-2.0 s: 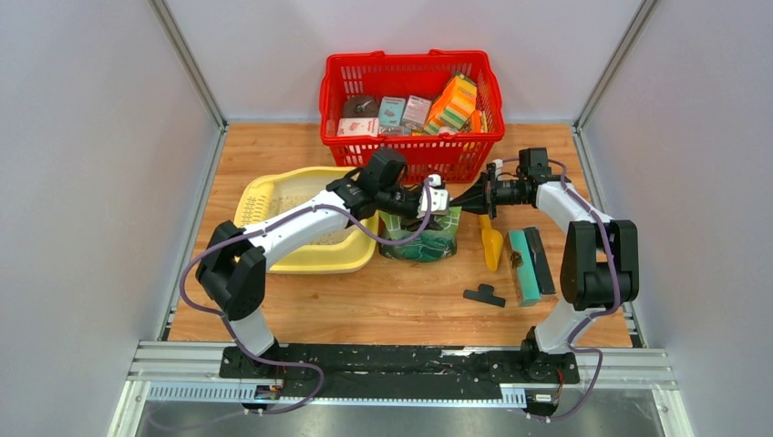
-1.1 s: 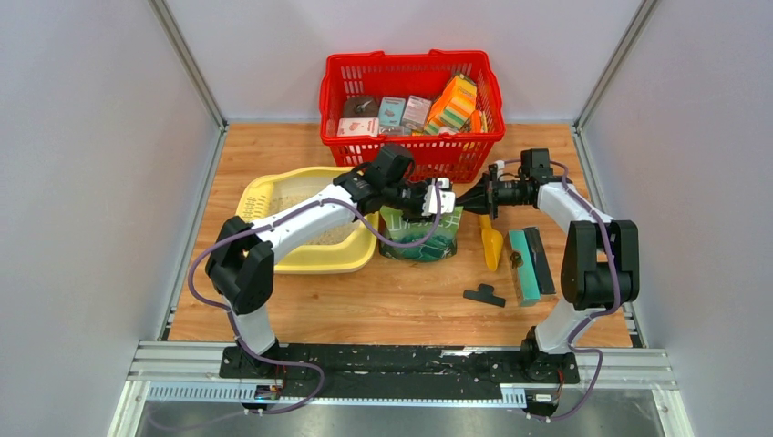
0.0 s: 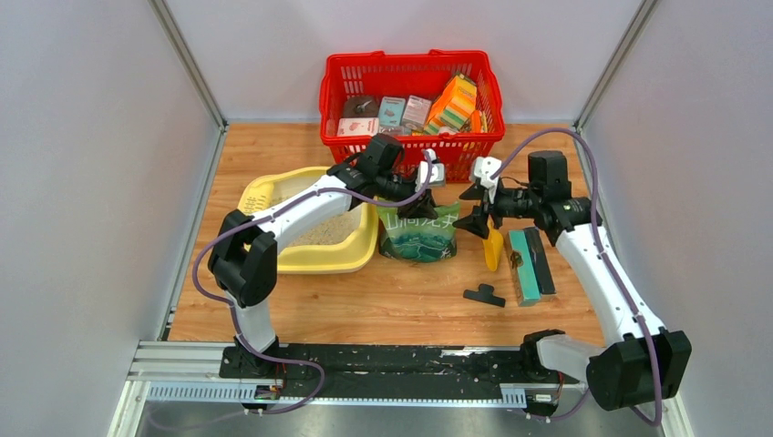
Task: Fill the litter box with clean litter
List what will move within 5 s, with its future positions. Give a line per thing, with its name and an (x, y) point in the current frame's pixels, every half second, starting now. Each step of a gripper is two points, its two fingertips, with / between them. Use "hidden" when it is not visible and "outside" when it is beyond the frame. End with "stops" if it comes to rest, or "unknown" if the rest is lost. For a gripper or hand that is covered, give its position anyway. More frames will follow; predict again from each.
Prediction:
robot's left gripper: (436, 212)/(436, 216) (436, 210)/(436, 214) (435, 210)/(435, 213) (432, 205)/(432, 213) (424, 208)/(424, 220) (410, 219)/(410, 219) (410, 221)/(410, 221) (421, 205)/(421, 214) (444, 209)/(444, 218) (444, 214)/(444, 214) (444, 215)/(444, 215)
robot's right gripper: (453, 223)/(460, 197) (441, 224)/(442, 198) (440, 223)/(442, 205) (440, 221)/(442, 208) (440, 218)/(441, 217) (444, 218)/(444, 217) (449, 230)/(450, 224) (449, 221)/(449, 221) (448, 219)/(448, 219) (447, 223)/(451, 213) (489, 255)/(494, 236)

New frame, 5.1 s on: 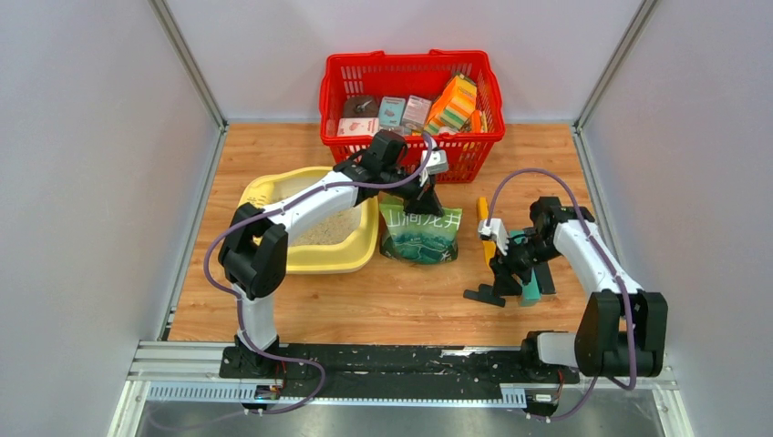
black bag clip: (484, 296) (484, 296) (483, 290) (480, 276) (472, 238) (461, 224) stops
robot's right gripper: (491, 294)/(494, 279) (489, 290)/(493, 281) (488, 294)/(490, 290) (488, 273)/(488, 273) (482, 238)/(482, 238) (466, 224)/(466, 224) (466, 222)/(466, 222) (466, 223)/(466, 223) (479, 220)/(490, 203) (464, 229)/(469, 213) (462, 228)/(464, 218)

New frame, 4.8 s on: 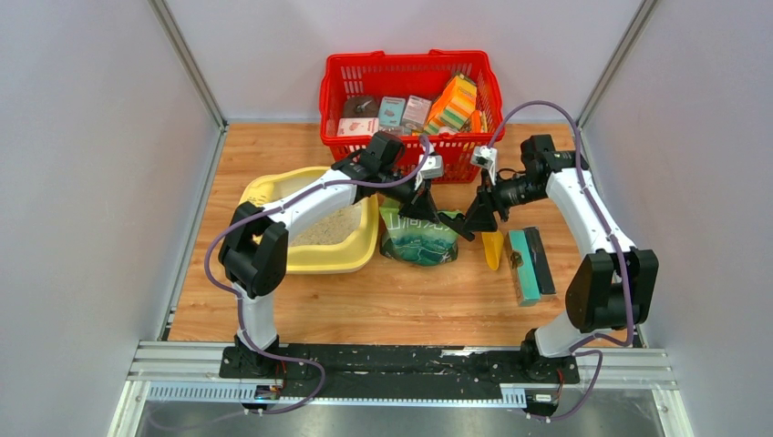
black bag clip: (457, 225) (457, 225) (463, 220) (471, 210) (477, 202) (485, 204) (492, 204) (487, 217) (488, 221) (489, 217) (487, 214)
robot's left gripper: (441, 222)/(441, 222) (441, 222)/(441, 222) (440, 218)/(440, 223) (435, 217)/(435, 217) (435, 216)/(435, 216) (446, 215)/(446, 217) (463, 216)/(462, 221) stops
robot's right gripper: (463, 229)/(466, 216) (460, 228)/(462, 219) (461, 224)/(461, 223) (481, 198)/(481, 197) (479, 201)/(479, 199) (490, 201)/(490, 200) (501, 199)/(501, 198) (494, 215)/(494, 214) (492, 219)/(493, 218) (492, 216)/(492, 215) (490, 212)/(490, 211)

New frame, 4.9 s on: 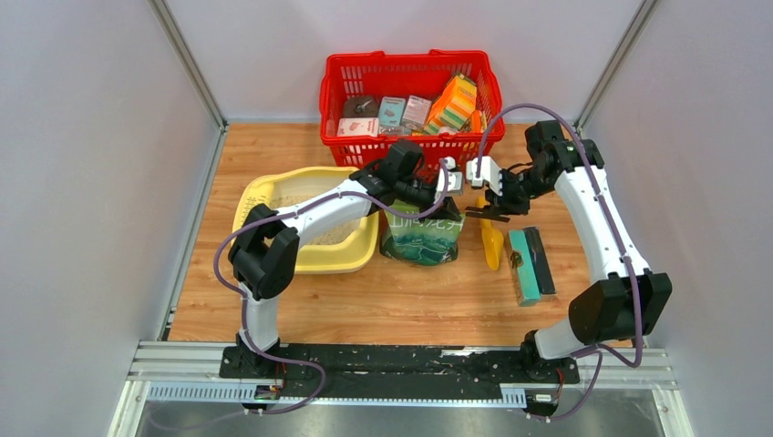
black bag clip: (488, 214) (486, 215) (482, 217) (475, 219) (466, 220) (459, 221) (456, 222) (455, 221) (450, 220) (445, 223) (444, 224)
robot's left gripper: (461, 221)/(461, 221) (462, 219)/(462, 219) (460, 219)/(460, 219) (442, 214)/(441, 222) (412, 216)/(412, 221) (411, 222)/(411, 222) (401, 219)/(401, 221) stops
robot's right gripper: (490, 212)/(490, 211) (490, 214)/(490, 212) (486, 216)/(486, 215) (476, 219)/(476, 217) (465, 220)/(465, 218) (459, 220)/(459, 218) (456, 220)/(456, 219) (455, 220)/(455, 218) (452, 219)/(452, 218) (445, 223)/(445, 221) (444, 223)/(444, 222)

